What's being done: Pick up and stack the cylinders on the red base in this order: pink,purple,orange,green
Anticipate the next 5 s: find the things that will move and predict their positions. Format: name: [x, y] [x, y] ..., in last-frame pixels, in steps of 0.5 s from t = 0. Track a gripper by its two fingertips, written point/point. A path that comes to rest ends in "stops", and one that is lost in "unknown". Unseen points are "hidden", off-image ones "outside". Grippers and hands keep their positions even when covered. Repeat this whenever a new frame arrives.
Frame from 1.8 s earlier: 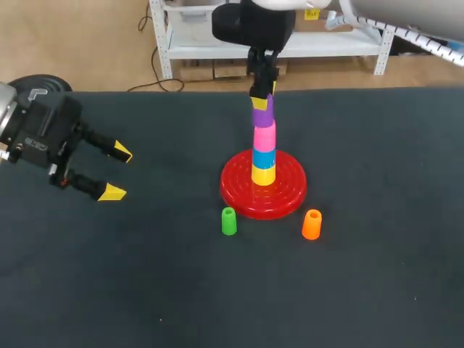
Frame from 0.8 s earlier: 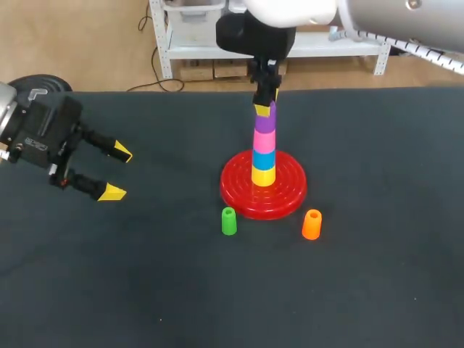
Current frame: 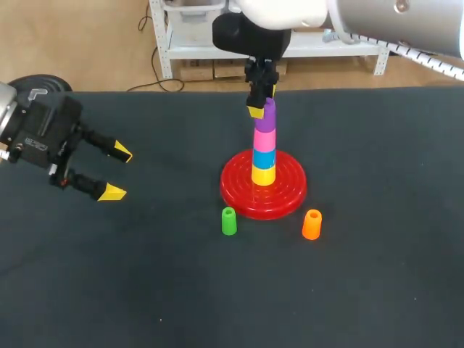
robot's right gripper: [259, 115]/[267, 99] [267, 114]/[290, 81] [286, 183]/[315, 148] [290, 216]/[320, 184] [295, 225]/[322, 196] [295, 226]/[326, 200] [302, 231]/[334, 206] [303, 230]/[334, 206] [300, 229]/[332, 205] [299, 230]/[331, 207] [306, 227]/[323, 214]

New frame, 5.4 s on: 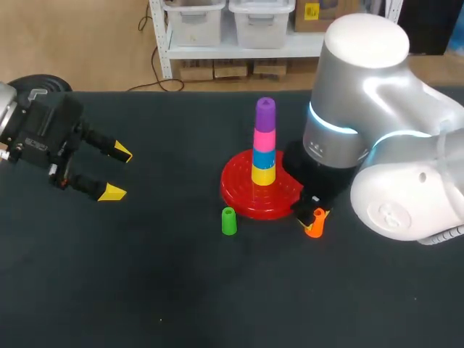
orange cylinder: [315, 223] [308, 193] [301, 133] [294, 94] [279, 82] [272, 85] [265, 87] [267, 88] stops
robot's right gripper: [308, 225]/[319, 217] [301, 196]/[313, 187] [294, 135]/[305, 123] [287, 95]/[297, 83] [272, 87]/[280, 76] [262, 90]/[270, 81] [260, 94]/[267, 85] [262, 95]/[270, 86] stops

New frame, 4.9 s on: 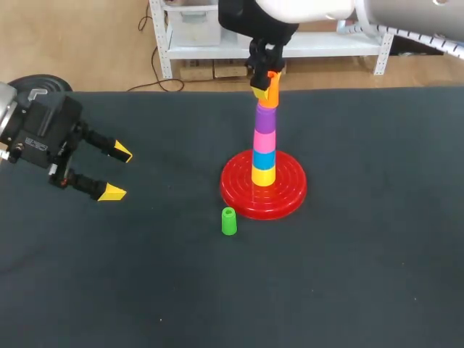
robot's right gripper: [263, 97]/[271, 87] [261, 96]/[268, 86] [260, 98]/[267, 87] [259, 101]/[267, 90] [262, 101]/[269, 91] [262, 103]/[269, 93] [255, 100]/[273, 75] [216, 113]/[231, 70] [207, 185]/[213, 144] [216, 218]/[219, 180] [226, 232]/[222, 196]

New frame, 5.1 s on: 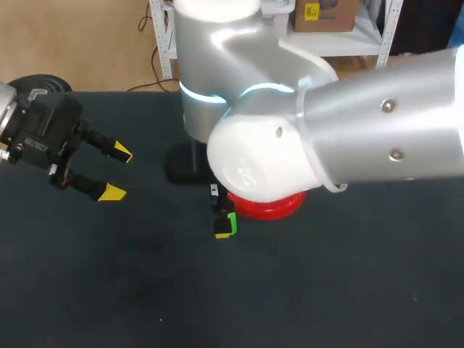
green cylinder: [229, 221] [229, 221] [229, 221] [229, 222] [230, 222] [226, 201] [231, 135] [243, 95] [256, 80] [268, 65] [269, 68]
robot's right gripper: [223, 233]/[219, 197] [232, 236]/[225, 200] [233, 238]/[226, 202] [233, 239]/[226, 204] [231, 227]/[229, 215] [226, 211]/[225, 200] [232, 144]/[232, 132] [260, 79]/[263, 67] [271, 72]/[274, 63] [268, 70]/[272, 60] [269, 74]/[273, 65]

